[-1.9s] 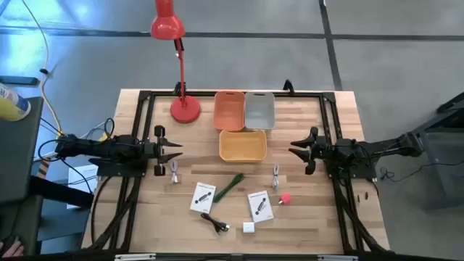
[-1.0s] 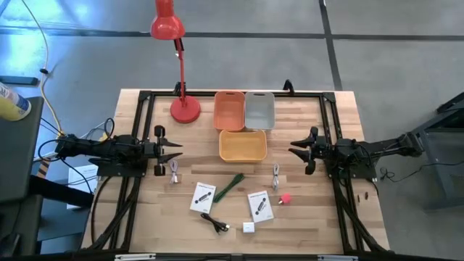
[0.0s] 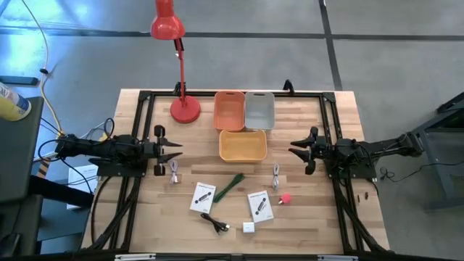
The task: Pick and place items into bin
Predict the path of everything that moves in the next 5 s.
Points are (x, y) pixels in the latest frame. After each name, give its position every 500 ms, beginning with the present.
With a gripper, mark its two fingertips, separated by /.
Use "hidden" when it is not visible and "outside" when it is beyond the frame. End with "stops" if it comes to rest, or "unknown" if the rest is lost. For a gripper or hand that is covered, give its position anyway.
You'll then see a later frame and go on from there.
robot's left gripper: (182, 147)/(182, 153) (180, 148)/(179, 153) (182, 152)/(181, 156) (186, 142)/(185, 146) (186, 159)/(184, 164) (185, 172)/(183, 176) (180, 171)/(177, 176) (173, 160)/(174, 164) (168, 170)/(170, 174) (168, 168)/(176, 179) (174, 169)/(183, 180)
robot's right gripper: (289, 149)/(290, 143) (289, 149)/(290, 143) (292, 141)/(291, 139) (304, 134)/(302, 131) (277, 157)/(276, 152) (289, 162)/(292, 157) (285, 172)/(288, 168) (282, 166)/(285, 161) (285, 162)/(288, 157) stops

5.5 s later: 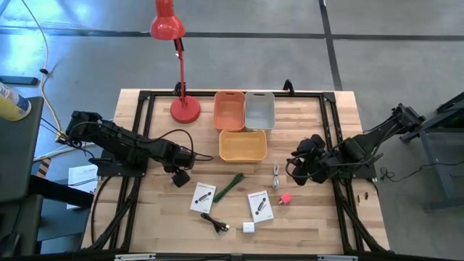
pale lilac coiled cable: hidden hidden hidden (204, 168) (204, 166) (204, 163) (223, 130) (234, 103) (233, 105) (232, 107) (231, 109)
robot's left gripper: (172, 171)/(178, 179) (175, 170)/(177, 175) (199, 167)/(199, 169) (198, 167)/(198, 171) (199, 168)/(199, 168) (201, 158)/(201, 158) (213, 128)/(213, 128) (234, 106)/(234, 106) (228, 104)/(228, 104) (226, 101)/(229, 105) (236, 117)/(235, 121)
robot's right gripper: (288, 159)/(291, 154) (287, 157)/(290, 153) (286, 154)/(289, 149) (285, 155)/(289, 150) (285, 155)/(288, 150) (285, 155)/(288, 150) (286, 155)/(288, 150) (284, 152)/(287, 147) (283, 143)/(287, 139) (282, 139)/(286, 135) (292, 155)/(296, 152)

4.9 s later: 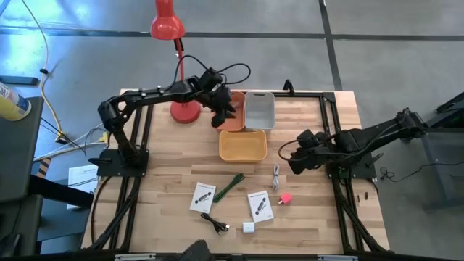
white coiled cable: (276, 177) (276, 177) (276, 177) hidden (293, 174) (294, 173) (294, 175) (295, 173) (296, 171) hidden (271, 123)
robot's left gripper: (236, 113)/(235, 118) (211, 134)/(208, 139) (195, 119)/(194, 125) (197, 116)/(195, 121) (197, 113)/(197, 118) (198, 112)/(197, 118) (198, 112)/(198, 117) (198, 111)/(198, 117) (197, 109)/(197, 114) (198, 107)/(198, 113) (199, 105)/(200, 111)
robot's right gripper: (292, 154)/(296, 150) (279, 171)/(282, 170) (276, 176)/(282, 174) (272, 179)/(280, 178) (286, 170)/(292, 167) (291, 169)/(295, 166) (290, 175)/(294, 172) (291, 171)/(293, 169) (289, 166)/(290, 165) (283, 144)/(285, 143) (268, 119)/(269, 119)

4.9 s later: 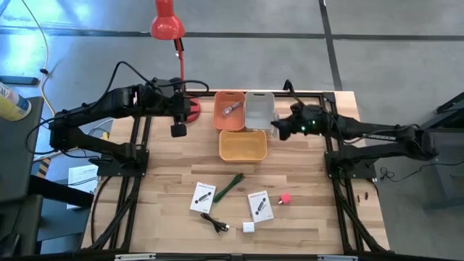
white coiled cable: (275, 125) (255, 115) (237, 107) (227, 109) (226, 114) (225, 120) stops
robot's left gripper: (198, 105)/(199, 111) (201, 110)/(201, 115) (204, 113)/(205, 118) (204, 114)/(205, 119) (204, 113)/(205, 118) (202, 128)/(202, 133) (206, 145)/(205, 150) (216, 172)/(215, 176) (222, 188)/(222, 193) (230, 181)/(232, 191) (227, 182)/(229, 191)
robot's right gripper: (271, 122)/(272, 121) (254, 114)/(255, 113) (232, 104)/(233, 103) (227, 109)/(229, 107) (224, 109)/(228, 106) (238, 101)/(242, 94) (266, 121)/(269, 113) (287, 150)/(287, 142) (293, 156)/(292, 148) stops

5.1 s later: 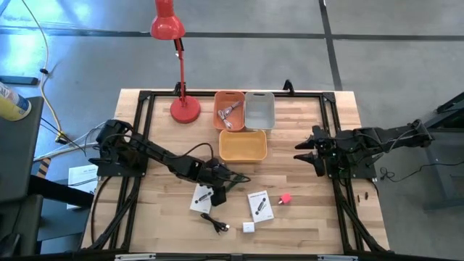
green coiled cable: (229, 187) (229, 187) (229, 187) (234, 169) (241, 139) (245, 114) (234, 111) (231, 111) (230, 116) (230, 116) hidden
robot's left gripper: (227, 182)/(229, 191) (227, 187)/(228, 193) (226, 189)/(226, 189) (238, 191)/(238, 191) (247, 161)/(247, 161) (239, 110)/(239, 110) (229, 106)/(229, 106) (230, 111)/(230, 111) (228, 109)/(231, 111) (243, 114)/(244, 119) (222, 149)/(219, 152)
robot's right gripper: (294, 157)/(294, 149) (294, 157)/(294, 149) (294, 157)/(294, 149) (295, 157)/(295, 149) (294, 156)/(295, 148) (293, 148)/(296, 141) (294, 141)/(297, 135) stops

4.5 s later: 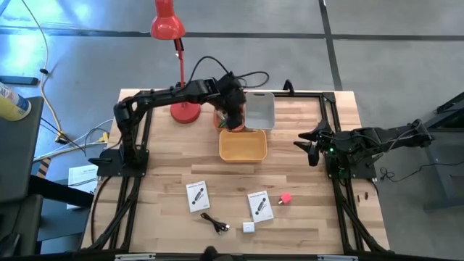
black coiled cable: (215, 223) (215, 223) (215, 223) (215, 223) (215, 223) (215, 223) (215, 223) (215, 224) (225, 217) (250, 183) (257, 136)
robot's left gripper: (243, 114)/(244, 119) (222, 149)/(219, 152) (213, 183)/(209, 187) (212, 207)/(209, 210) (217, 217)/(214, 220) (216, 218)/(213, 222) (214, 223)/(211, 226) (213, 221)/(211, 224) (222, 216)/(221, 217) (251, 194)/(251, 194) (248, 132)/(248, 133)

